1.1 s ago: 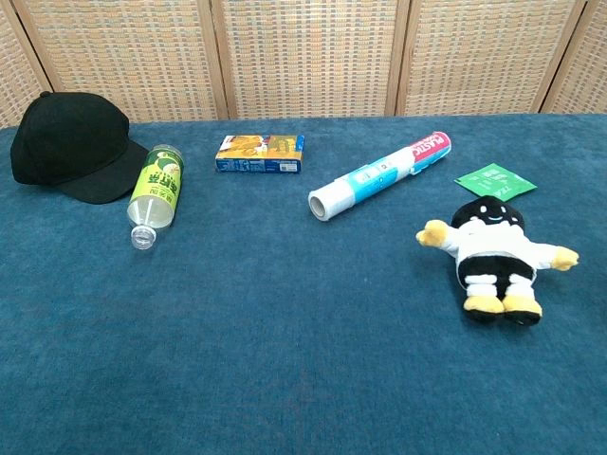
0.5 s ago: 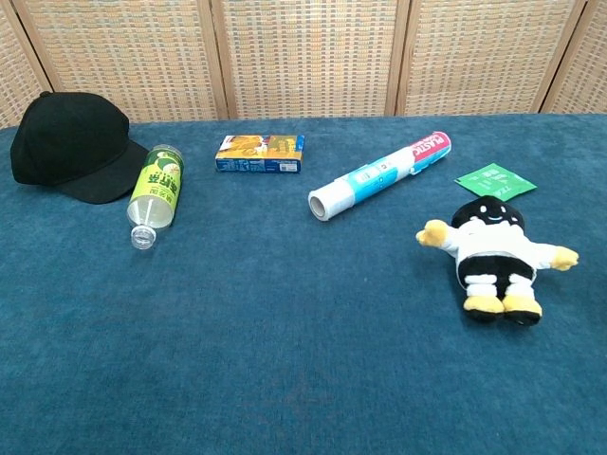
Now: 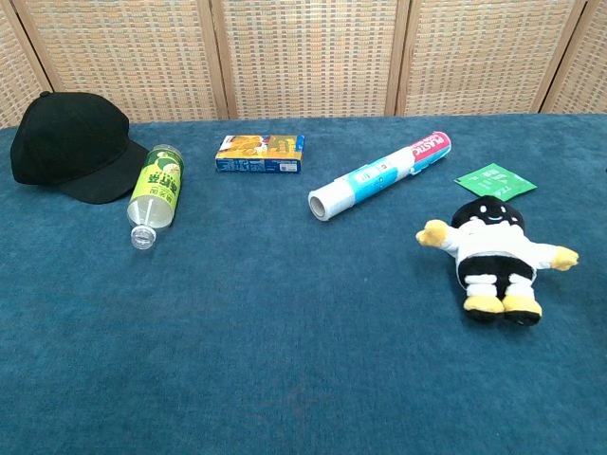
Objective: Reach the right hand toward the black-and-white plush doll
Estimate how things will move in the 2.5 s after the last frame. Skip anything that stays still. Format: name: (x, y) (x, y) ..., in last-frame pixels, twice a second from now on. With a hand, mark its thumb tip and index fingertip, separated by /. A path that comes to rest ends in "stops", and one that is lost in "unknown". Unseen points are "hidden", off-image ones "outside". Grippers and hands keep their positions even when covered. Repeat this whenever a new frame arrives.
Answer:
right robot hand: outside (592, 289)/(567, 225) (569, 280)/(554, 233) (560, 264)/(557, 242) (557, 253)/(563, 239) (549, 251)/(555, 239)

